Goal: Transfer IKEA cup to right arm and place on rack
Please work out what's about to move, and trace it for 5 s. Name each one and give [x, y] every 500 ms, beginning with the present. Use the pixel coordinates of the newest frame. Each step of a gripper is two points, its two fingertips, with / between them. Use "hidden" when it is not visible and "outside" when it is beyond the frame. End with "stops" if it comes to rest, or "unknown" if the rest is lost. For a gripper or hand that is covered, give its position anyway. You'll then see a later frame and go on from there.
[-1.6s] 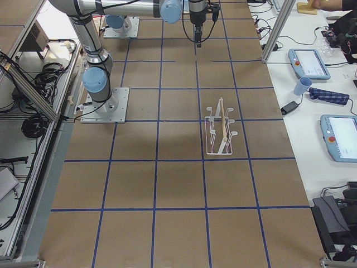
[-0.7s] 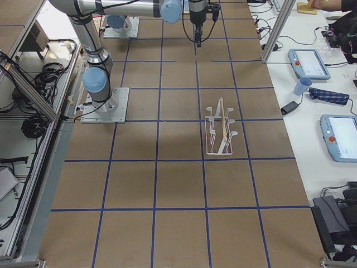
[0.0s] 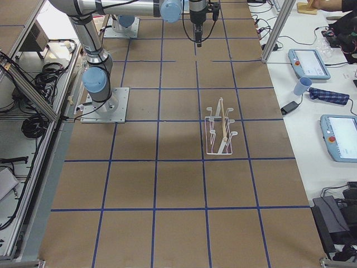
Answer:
gripper: [199, 47]/[198, 40] [199, 47]/[198, 40] [199, 47]/[198, 40] [199, 47]/[198, 40] [199, 47]/[198, 40] [199, 47]/[198, 40] [199, 47]/[198, 40] [198, 47]/[198, 41] [195, 50]/[195, 43] [192, 53]/[192, 46] [187, 52]/[189, 45]

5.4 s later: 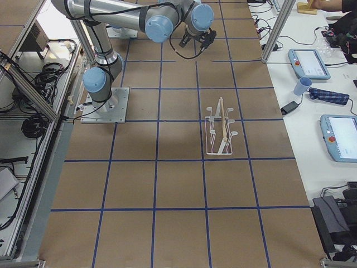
gripper: [181, 46]/[186, 40] [180, 38]/[185, 31] [180, 29]/[185, 23] [179, 20]/[184, 14] [178, 17]/[183, 11] [178, 15]/[183, 9] [177, 12]/[182, 7] [177, 12]/[182, 7] [177, 11]/[181, 7] [177, 11]/[181, 7] [179, 18]/[183, 14]

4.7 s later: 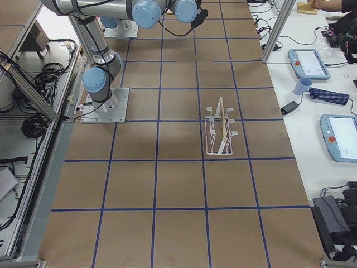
light blue cup: hidden hidden hidden hidden [197, 69] [204, 82] [207, 92] [207, 100] [208, 107] [208, 112] [207, 114]
gripper: [177, 11]/[181, 7] [180, 22]/[184, 18] [184, 36]/[188, 31] [190, 55]/[193, 49] [197, 71]/[198, 66] [206, 84]/[206, 78] [210, 93]/[209, 88] [210, 102]/[210, 96] [211, 108]/[210, 103] [211, 112]/[211, 106] [209, 104]/[209, 97]

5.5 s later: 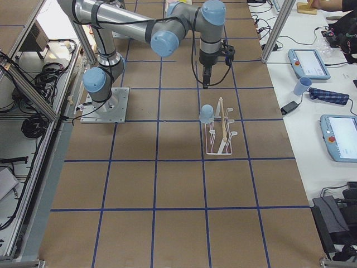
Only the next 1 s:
gripper: [205, 88]/[205, 80] [200, 67]/[200, 59] [197, 52]/[196, 45]

